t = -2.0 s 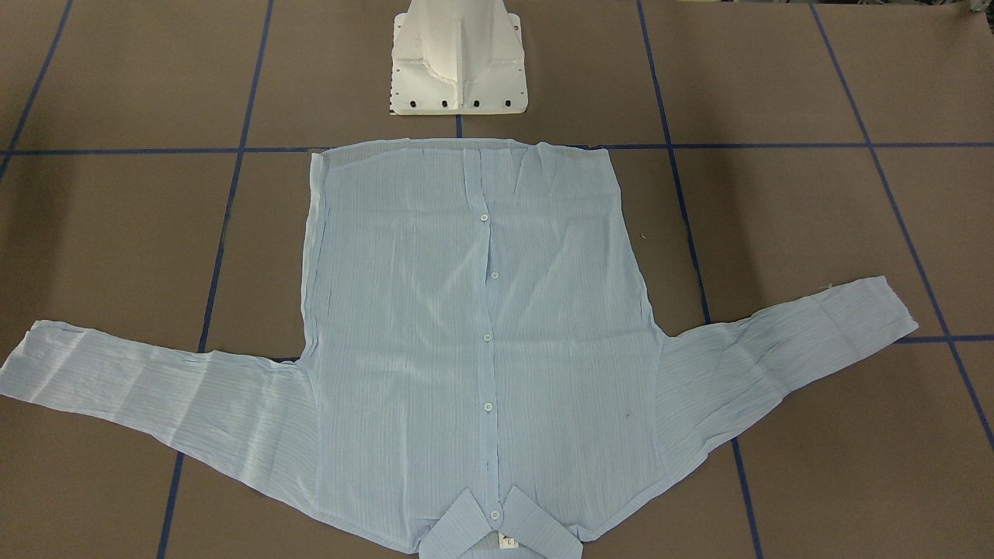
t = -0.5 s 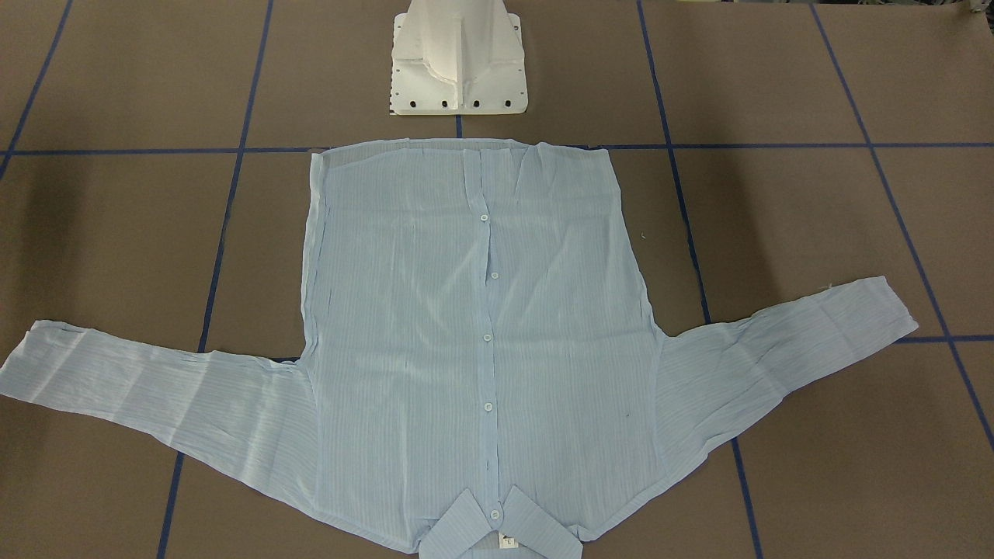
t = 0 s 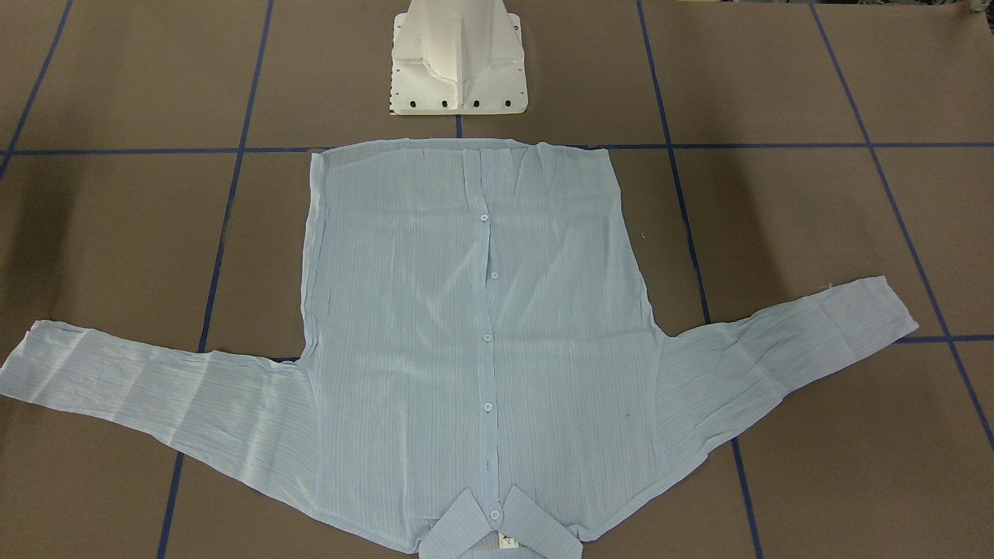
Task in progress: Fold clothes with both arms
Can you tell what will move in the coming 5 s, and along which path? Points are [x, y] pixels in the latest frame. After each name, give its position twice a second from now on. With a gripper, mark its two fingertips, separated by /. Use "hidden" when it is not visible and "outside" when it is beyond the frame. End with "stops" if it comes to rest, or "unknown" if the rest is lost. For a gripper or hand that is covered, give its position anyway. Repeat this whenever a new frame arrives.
robot's right gripper: outside [41, 332]/outside [55, 332]/[3, 344] [45, 341]/[31, 345] [41, 344]/[41, 344] [41, 344]/[37, 345] [58, 337]/[13, 348] [55, 337]/[11, 347] [43, 341]/[29, 344] [41, 340]/[39, 341] [87, 335]/[85, 336]

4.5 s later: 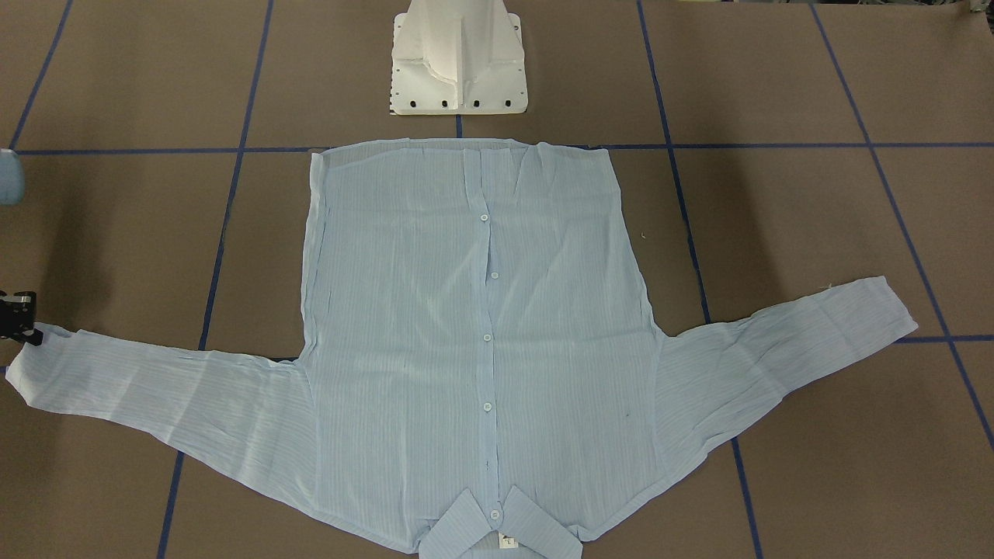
light blue shirt: [474, 356] [489, 353] [504, 351] [515, 349] stops
robot's left gripper: outside outside outside outside outside outside outside outside outside/[961, 259] [926, 270]/[885, 278] [910, 275]/[875, 285]
robot's right gripper: [40, 341]/[39, 341] [80, 334]/[79, 335] [280, 331]/[278, 332] [442, 332]/[441, 333] [505, 342]/[503, 342] [554, 337]/[551, 338] [613, 313]/[565, 338] [586, 294]/[524, 314] [456, 279]/[391, 297] [400, 267]/[334, 285] [397, 266]/[331, 285]

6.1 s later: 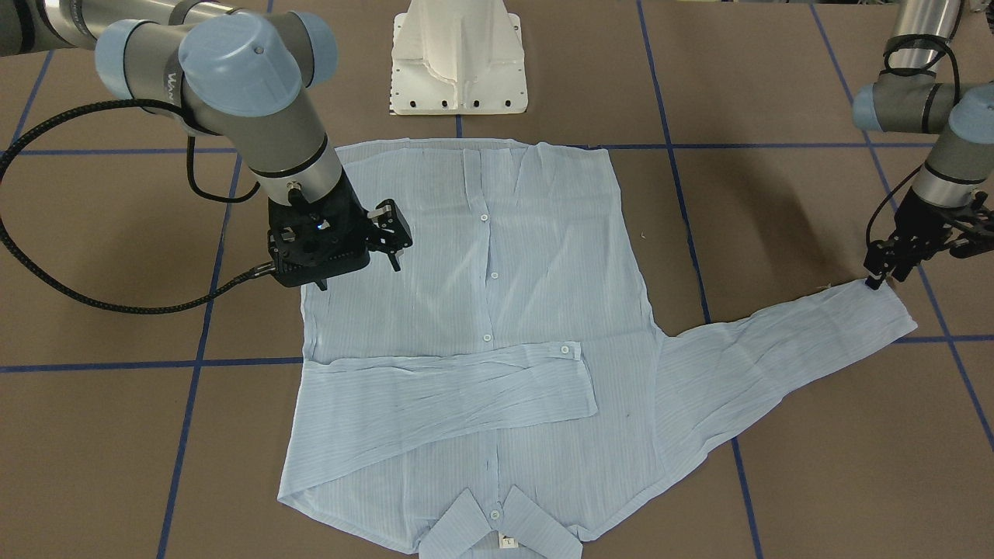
light blue shirt: [519, 349] [520, 349] [521, 348] [510, 348] [500, 349] [492, 349] [488, 349] stops
robot's left gripper: [897, 280]/[872, 287] [891, 281]/[869, 287] [877, 284]/[875, 284] [853, 270]/[852, 270] [769, 286]/[767, 286] [621, 308]/[620, 310] [520, 298]/[519, 299] [441, 315]/[440, 316] [395, 307]/[368, 320] [420, 305]/[368, 327] [526, 254]/[474, 266]
robot's right gripper: [395, 267]/[328, 285] [391, 268]/[325, 286] [390, 269]/[324, 286] [366, 260]/[301, 277] [329, 250]/[265, 265] [295, 235]/[230, 248] [288, 233]/[223, 247] [288, 234]/[224, 247] [285, 232]/[221, 246] [265, 228]/[202, 239] [293, 217]/[234, 226]

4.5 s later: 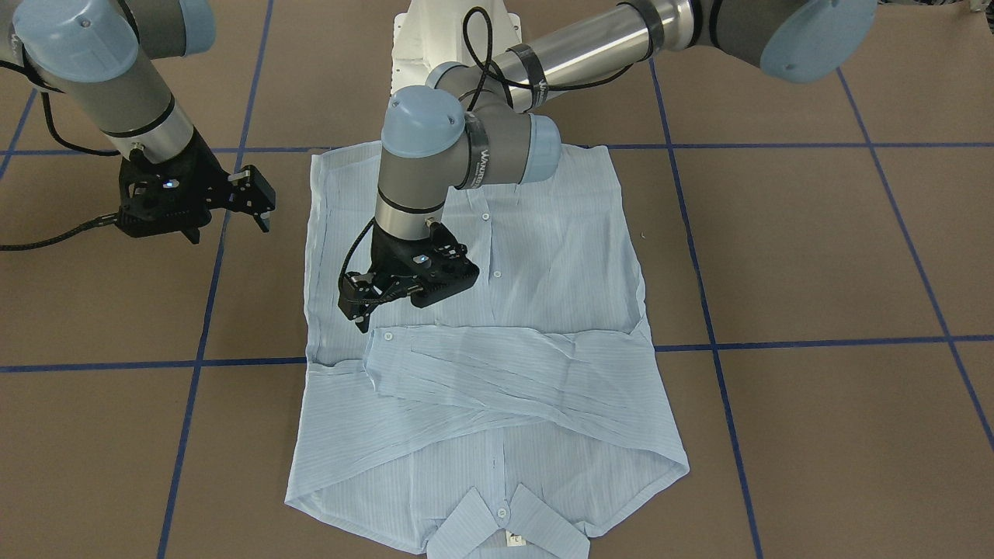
robot's left gripper: [418, 306]/[365, 327] [520, 260]/[468, 272] [587, 193]/[534, 198] [596, 180]/[542, 184] [591, 177]/[538, 181] [589, 175]/[535, 178] [588, 174]/[534, 177] [588, 174]/[534, 178] [593, 174]/[540, 178] [594, 150]/[547, 158] [604, 137]/[562, 149]
robot's right gripper: [266, 228]/[202, 239] [291, 218]/[230, 227] [335, 200]/[280, 208] [354, 180]/[303, 186] [341, 176]/[294, 180] [330, 174]/[293, 177] [330, 168]/[301, 170] [324, 169]/[307, 170] [317, 164]/[317, 164] [323, 158]/[323, 158] [327, 157]/[327, 157]

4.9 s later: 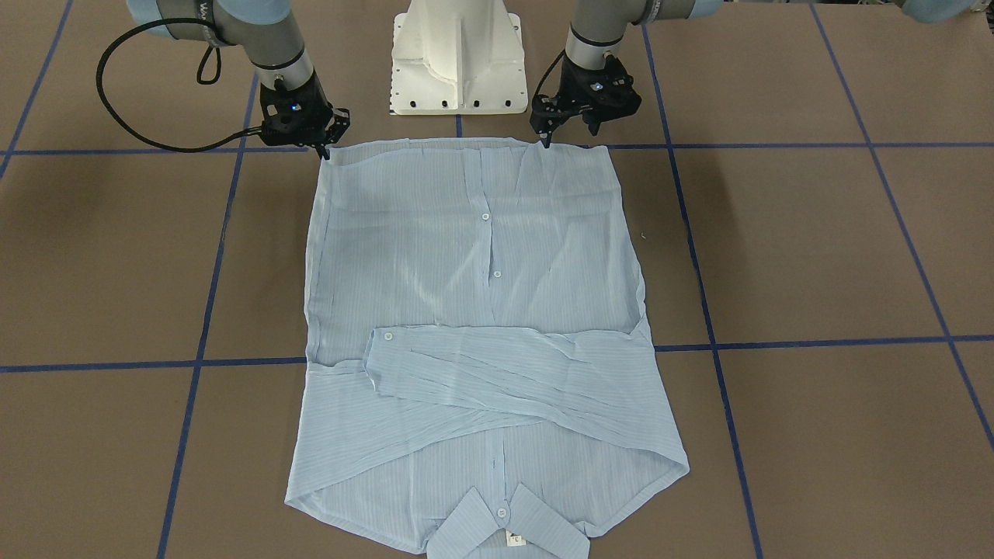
robot's left gripper: [596, 135]/[553, 147] [617, 146]/[577, 158] [616, 155]/[581, 166] [610, 151]/[578, 159] [612, 152]/[580, 160] [613, 154]/[584, 162] [602, 157]/[592, 160] [595, 153]/[595, 153] [602, 143]/[602, 143] [616, 153]/[615, 153] [622, 157]/[622, 157]
robot's right gripper: [327, 157]/[327, 157] [328, 157]/[328, 157] [328, 157]/[328, 157] [327, 158]/[327, 158] [326, 159]/[326, 159] [326, 160]/[326, 160] [325, 160]/[325, 160] [324, 162]/[324, 162] [317, 166]/[317, 166] [307, 173]/[307, 173] [308, 175]/[308, 175]

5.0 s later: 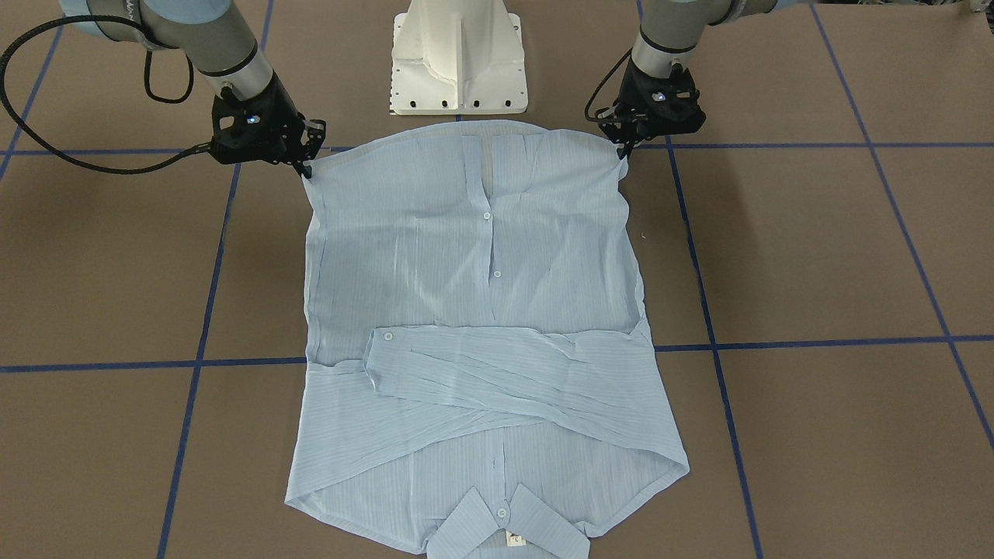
light blue shirt: [483, 342] [483, 343] [483, 345] [483, 350] [485, 361] [486, 374] [487, 388] [488, 403] [487, 408] stops
robot's left gripper: [622, 157]/[622, 157] [625, 158]/[625, 158] [624, 154]/[623, 154] [622, 151]/[621, 151] [624, 156]/[624, 156] [641, 191]/[640, 191] [655, 240]/[655, 240] [668, 296]/[668, 296] [671, 361]/[671, 361] [674, 390]/[674, 391] [675, 395]/[674, 395]
robot's right gripper: [308, 175]/[308, 175] [301, 177]/[301, 177] [293, 180]/[293, 180] [288, 181]/[288, 181] [299, 192]/[299, 192] [313, 240]/[313, 240] [297, 298]/[297, 298] [295, 361]/[295, 361] [288, 404]/[288, 404] [280, 422]/[280, 422] [285, 425]/[282, 425]

